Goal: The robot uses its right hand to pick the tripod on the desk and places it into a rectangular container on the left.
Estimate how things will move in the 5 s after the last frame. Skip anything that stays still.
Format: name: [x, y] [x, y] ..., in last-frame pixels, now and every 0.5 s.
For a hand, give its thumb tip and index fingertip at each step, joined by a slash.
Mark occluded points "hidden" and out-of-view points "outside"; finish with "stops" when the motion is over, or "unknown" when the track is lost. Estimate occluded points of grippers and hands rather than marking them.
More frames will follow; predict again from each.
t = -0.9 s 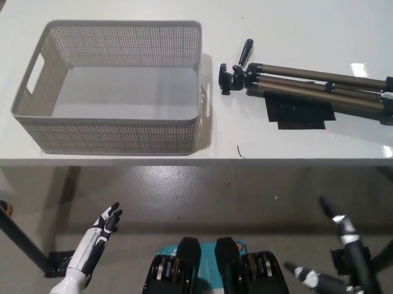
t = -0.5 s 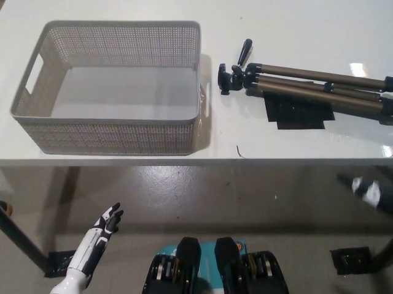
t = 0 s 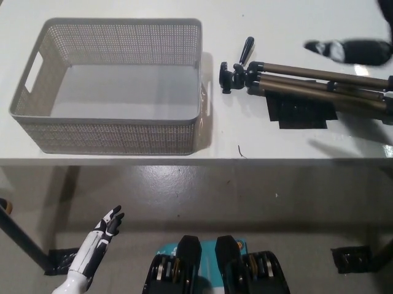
bronze and black tripod: [316, 89] [316, 89] [316, 89] [319, 91] [322, 91] [313, 43] hidden hidden [152, 47] [145, 60] [141, 67]
left robot hand: [119, 219]/[120, 206] [120, 223]/[122, 210] [124, 229]/[125, 214] [126, 232]/[127, 215] [128, 233]/[128, 215] [128, 234]/[128, 217] [129, 238]/[130, 221] [131, 241]/[132, 224] [133, 242]/[134, 223] [141, 241]/[142, 222] [150, 242]/[152, 222]
right robot hand: [305, 45]/[353, 0] [293, 78]/[306, 25] [291, 105]/[287, 53] [297, 111]/[292, 68] [301, 108]/[297, 69] [290, 57]/[291, 18] [246, 3]/[250, 0] [172, 16]/[166, 8] [122, 75]/[99, 37] [151, 75]/[125, 24] [174, 68]/[144, 8]

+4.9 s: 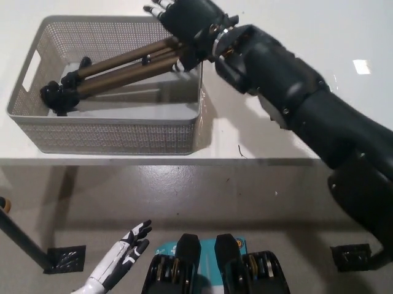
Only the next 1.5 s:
left robot hand: [148, 241]/[150, 221] [156, 247]/[158, 228] [156, 249]/[157, 231] [156, 253]/[157, 236]
right robot hand: [174, 68]/[144, 8] outside [190, 2]/[221, 0] [273, 252]/[300, 176]

